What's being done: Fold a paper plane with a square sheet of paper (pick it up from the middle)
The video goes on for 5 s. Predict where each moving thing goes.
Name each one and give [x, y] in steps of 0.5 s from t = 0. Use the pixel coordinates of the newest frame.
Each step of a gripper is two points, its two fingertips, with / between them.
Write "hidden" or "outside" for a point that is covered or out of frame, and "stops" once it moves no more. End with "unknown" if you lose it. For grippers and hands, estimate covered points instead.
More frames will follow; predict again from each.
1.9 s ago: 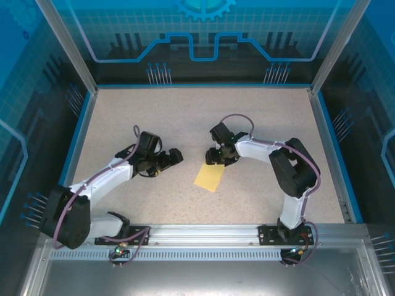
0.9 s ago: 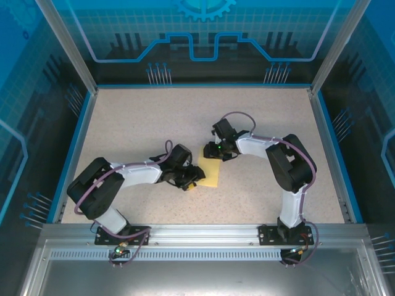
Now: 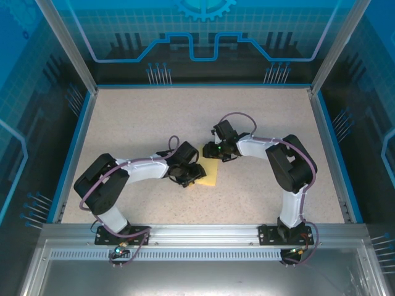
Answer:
robot's left gripper: [193, 183]/[202, 178] [193, 182]/[202, 177] [196, 180]/[205, 175] [197, 177]/[203, 174] [196, 177]/[202, 175] [197, 176]/[204, 173] [199, 174]/[205, 170] [199, 165]/[207, 162] [198, 173]/[205, 170] [202, 170]/[206, 168] [206, 167]/[212, 164]

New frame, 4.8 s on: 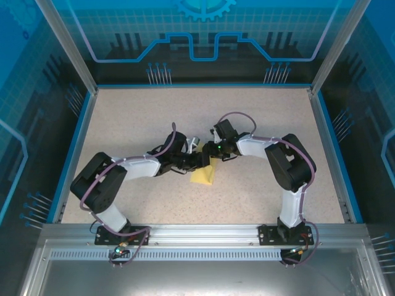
robot's left gripper: [206, 165]/[211, 163] [207, 166]/[211, 164] [206, 167]/[209, 165] [205, 168]/[208, 166] [205, 168]/[208, 166] [206, 166]/[209, 165] [207, 170]/[209, 169] stops
robot's right gripper: [205, 155]/[211, 156] [210, 154]/[217, 156] [219, 171]/[225, 173] [210, 176]/[215, 177] [211, 175]/[212, 175] [212, 171]/[212, 171] stops

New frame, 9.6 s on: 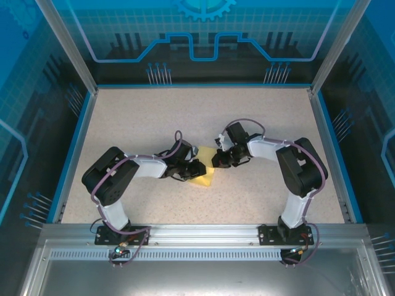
robot's left gripper: [203, 175]/[205, 174] [203, 175]/[205, 174] [203, 171]/[205, 170] [203, 170]/[205, 169] [198, 167]/[201, 166] [189, 161]/[192, 159] [199, 169]/[201, 168] stops
robot's right gripper: [212, 167]/[213, 167] [210, 173]/[210, 173] [210, 174]/[210, 174] [210, 174]/[210, 174] [210, 174]/[210, 174] [210, 174]/[210, 174] [210, 174]/[210, 174] [204, 176]/[205, 176] [206, 183]/[207, 183] stops

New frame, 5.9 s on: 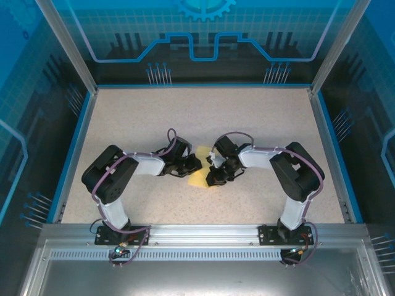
robot's left gripper: [199, 169]/[200, 168] [199, 169]/[200, 168] [199, 169]/[201, 168] [199, 169]/[200, 168] [199, 169]/[200, 169] [199, 169]/[200, 169] [198, 170]/[199, 169] [204, 175]/[204, 175] [206, 177]/[206, 177] [205, 177]/[205, 177] [197, 168]/[197, 168]
robot's right gripper: [208, 187]/[208, 187] [209, 187]/[209, 187] [203, 178]/[203, 178] [202, 179]/[203, 179] [211, 190]/[211, 190] [209, 186]/[209, 186] stops

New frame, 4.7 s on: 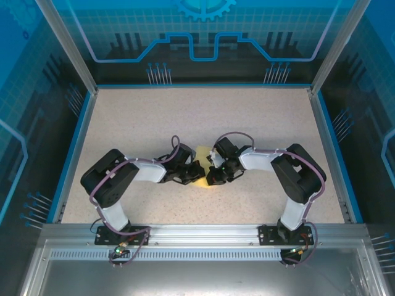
yellow folded paper sheet: [202, 166] [202, 166] [202, 166] [202, 166] [202, 166] [202, 166] [202, 166] [202, 166] [197, 149] [192, 136] [192, 142]
robot's left gripper: [204, 176]/[204, 176] [194, 164]/[194, 164] [189, 152]/[195, 149] [183, 164]/[193, 158] [183, 167]/[193, 160] [186, 168]/[197, 161] [195, 172]/[202, 168] [200, 170]/[204, 167] [200, 167]/[200, 167] [185, 137]/[185, 137] [185, 146]/[185, 146]
robot's right gripper: [209, 185]/[209, 185] [209, 186]/[209, 186] [202, 171]/[209, 171] [208, 165]/[215, 165] [205, 167]/[211, 168] [208, 168]/[209, 168] [211, 168]/[212, 168] [211, 169]/[212, 169] [213, 158]/[224, 159] [234, 138]/[254, 141] [249, 137]/[269, 143]

